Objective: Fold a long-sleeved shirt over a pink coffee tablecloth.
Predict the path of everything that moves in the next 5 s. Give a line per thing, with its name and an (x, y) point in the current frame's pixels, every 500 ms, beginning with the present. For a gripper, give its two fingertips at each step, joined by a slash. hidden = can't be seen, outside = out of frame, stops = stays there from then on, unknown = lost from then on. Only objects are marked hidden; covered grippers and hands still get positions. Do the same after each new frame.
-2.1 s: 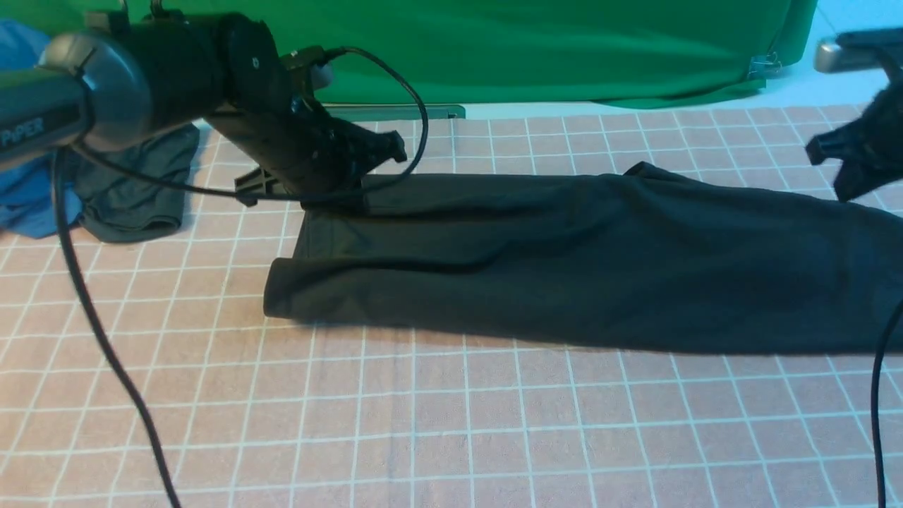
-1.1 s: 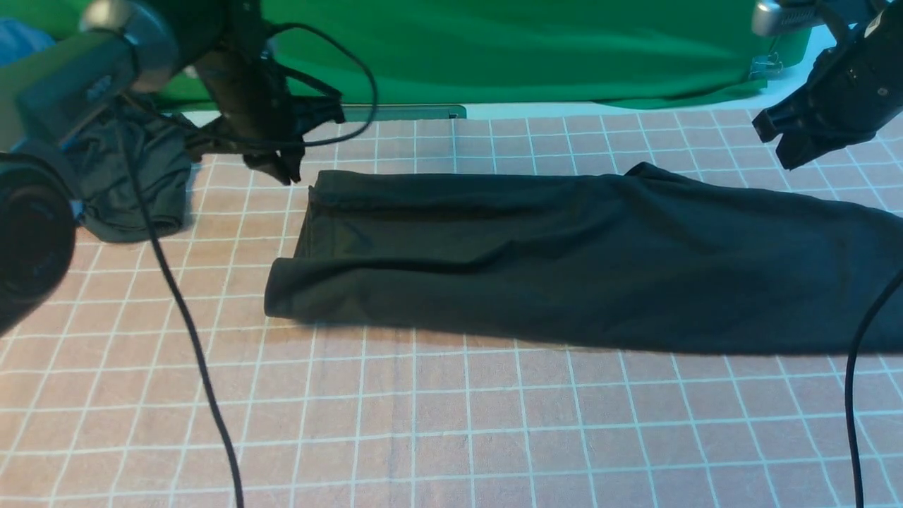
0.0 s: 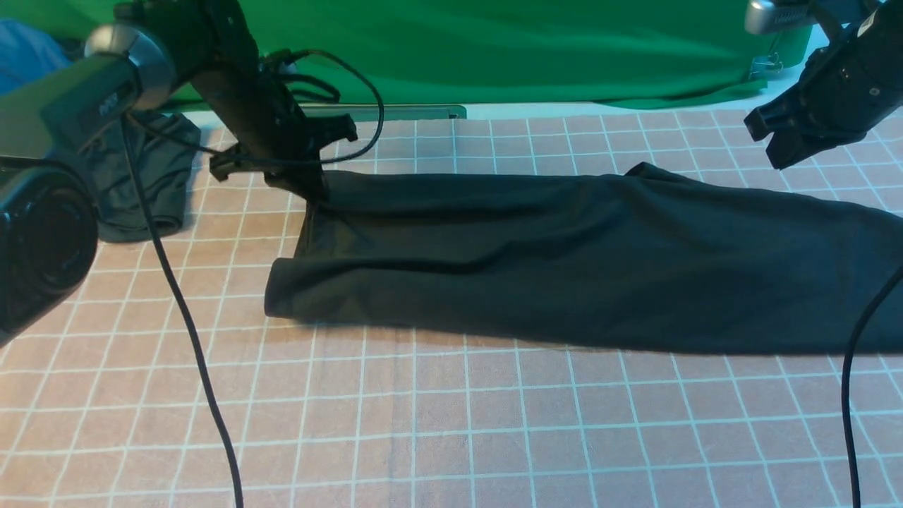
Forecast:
dark long-sleeved shirt: (618, 261) (602, 252) (603, 251) (610, 253) (610, 253) (610, 253) (610, 253) (610, 253) (608, 253) (598, 257) (580, 262)
robot's left gripper: (320, 192)/(323, 192) (312, 123)/(315, 122) (298, 114)/(306, 112) (269, 123)/(274, 122) (261, 225)/(273, 223) (254, 278)/(294, 271) (225, 322)/(227, 322) (242, 277)/(253, 275) (242, 283)/(299, 274) (259, 299)/(260, 299) (213, 345)/(215, 345)
robot's right gripper: (772, 157)/(779, 155) (772, 156)/(779, 155) (766, 156)/(774, 155) (767, 176)/(774, 175) (766, 190)/(773, 189) (758, 188)/(765, 187) (800, 228)/(807, 227) (860, 288)/(870, 286) (851, 284)/(861, 282) (878, 300)/(888, 299) outside

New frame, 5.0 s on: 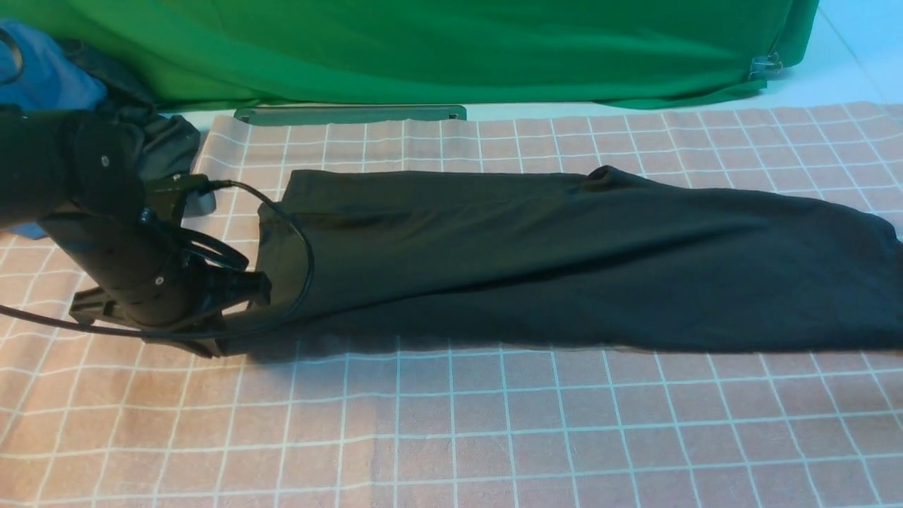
dark long-sleeved shirt: (580, 262) (580, 262) (598, 284) (614, 304) (617, 308) (584, 334) (531, 377) (531, 405) (531, 405) (531, 405) (522, 393)
robot's left gripper: (213, 345)/(215, 345) (211, 334)/(213, 334) (175, 337)/(177, 337) (185, 365)/(186, 365) (256, 301)/(317, 297) (347, 317)/(361, 315) (151, 398)/(157, 395) (114, 460)/(153, 440) (126, 353)/(184, 326) (179, 381)/(228, 368) (213, 318)/(216, 317)
robot's right gripper: outside outside outside outside outside outside outside outside outside (896, 331)/outside (883, 326)/outside

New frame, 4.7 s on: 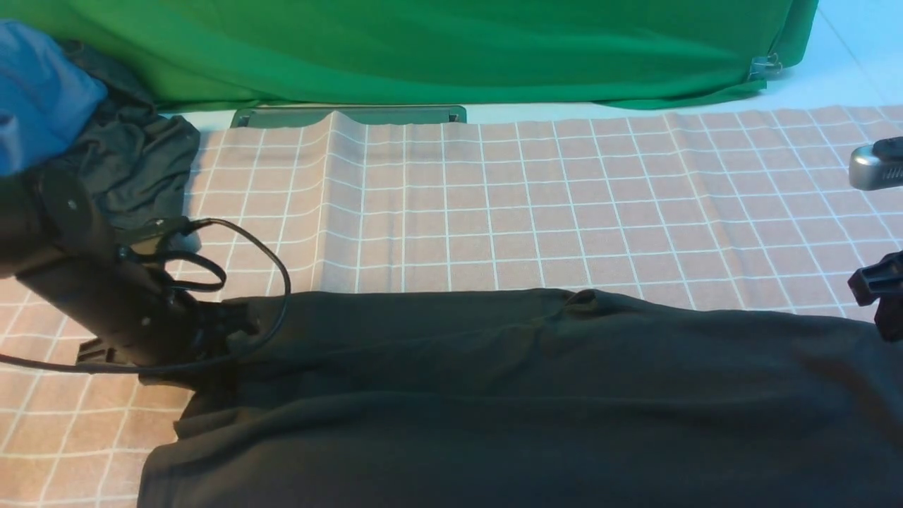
dark long-sleeved shirt: (531, 405) (516, 385) (513, 386) (509, 388) (508, 388) (508, 385) stops
robot's left gripper: (212, 381)/(230, 378) (213, 268)/(217, 267) (182, 273)/(200, 269) (175, 295)/(223, 286) (169, 315)/(216, 305) (198, 280)/(203, 279) (207, 254)/(213, 252) (194, 242)/(213, 238) (175, 276)/(203, 270) (195, 295)/(228, 287) (207, 255)/(209, 254)
robot's right gripper: (884, 327)/outside (882, 323)/outside (882, 323)/outside (882, 324)/outside (882, 322)/outside (878, 318)/outside (866, 312)/outside (864, 310)/outside stops

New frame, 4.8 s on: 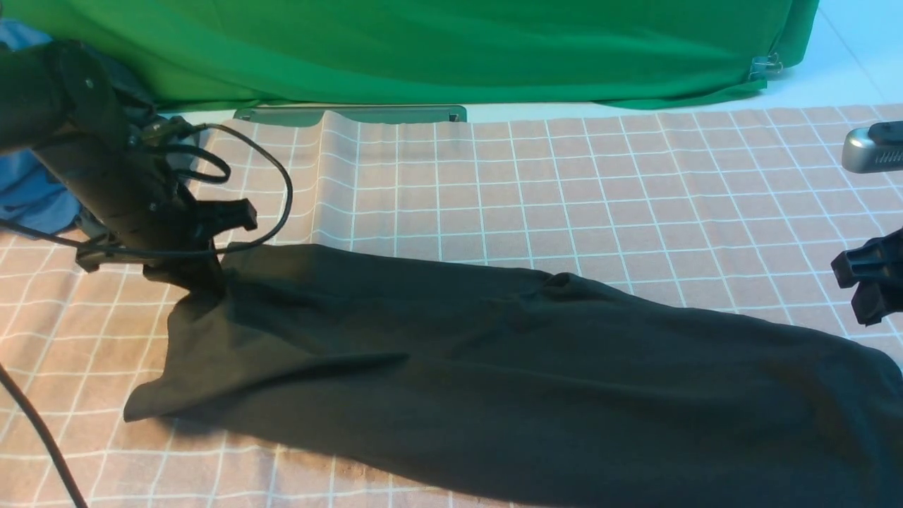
dark long-sleeved shirt: (514, 382) (507, 376) (501, 370) (499, 368) (499, 368) (511, 356) (519, 343) (499, 346) (499, 349) stops
robot's left gripper: (214, 287)/(216, 286) (206, 221)/(207, 221) (198, 190)/(199, 190) (201, 204)/(203, 203) (200, 204)/(202, 204) (197, 203)/(199, 203) (201, 201)/(202, 201) (184, 184)/(201, 181) (242, 248)/(243, 247) (187, 355)/(188, 354) (125, 332)/(129, 331)
robot's right gripper: (859, 309)/outside (857, 305)/outside (854, 300)/outside (763, 284)/(809, 270) (679, 327)/(719, 301) (728, 275)/(733, 272) (734, 265)/(746, 259) (734, 288)/(765, 273) (823, 288)/(827, 287) (763, 282)/(767, 281) (756, 281)/(760, 280)

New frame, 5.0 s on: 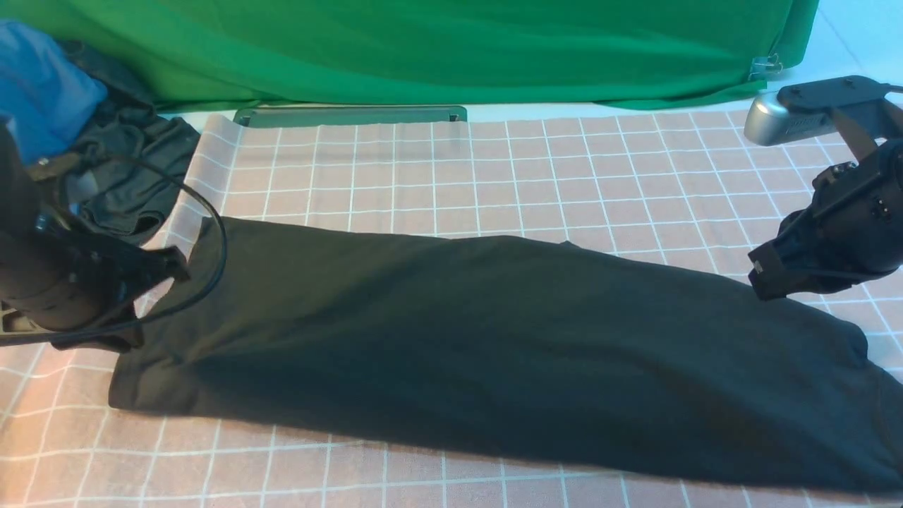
dark long-sleeved shirt: (495, 353) (491, 360) (488, 367) (481, 374) (468, 382) (468, 382) (468, 382) (522, 374) (492, 362) (408, 367) (382, 379)
robot's left gripper: (125, 332)/(129, 331) (111, 369)/(180, 354) (144, 398)/(150, 396) (76, 440)/(81, 439) (18, 447)/(90, 434) (41, 446)/(47, 444) (9, 480)/(11, 479) (9, 469)/(11, 468) (30, 461)/(32, 460) (56, 454)/(58, 453) (59, 461)/(61, 460)
robot's right gripper: (756, 281)/(760, 280) (756, 285)/(760, 284) (754, 285)/(757, 284) (794, 298)/(798, 296) (860, 298)/outside (843, 352)/outside (843, 405)/(858, 404) outside (712, 198)/(727, 197) (377, 259)/(393, 256) (218, 330)/(239, 326)

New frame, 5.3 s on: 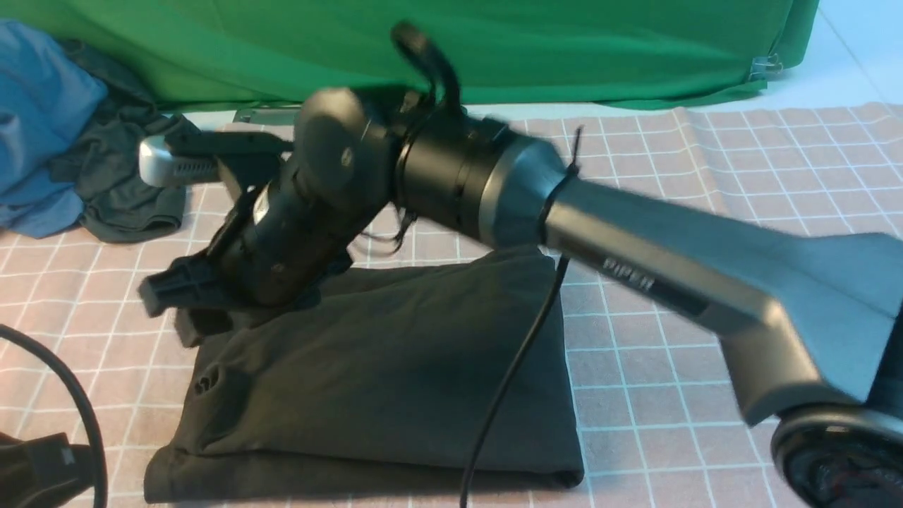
robot's left gripper: (63, 473)/(65, 472) (200, 419)/(201, 418) (275, 425)/(276, 425) (229, 398)/(231, 398) (244, 368)/(246, 368) (205, 441)/(206, 441) (66, 284)/(67, 283) outside outside outside outside
robot's right gripper: (166, 315)/(228, 303) (418, 162)/(422, 160) (526, 399)/(530, 396) (564, 351)/(568, 349) (557, 229)/(561, 228) (548, 240)/(552, 239) outside (858, 19)/(864, 18) (601, 242)/(617, 239) (510, 285)/(563, 283) (510, 292)/(521, 291)

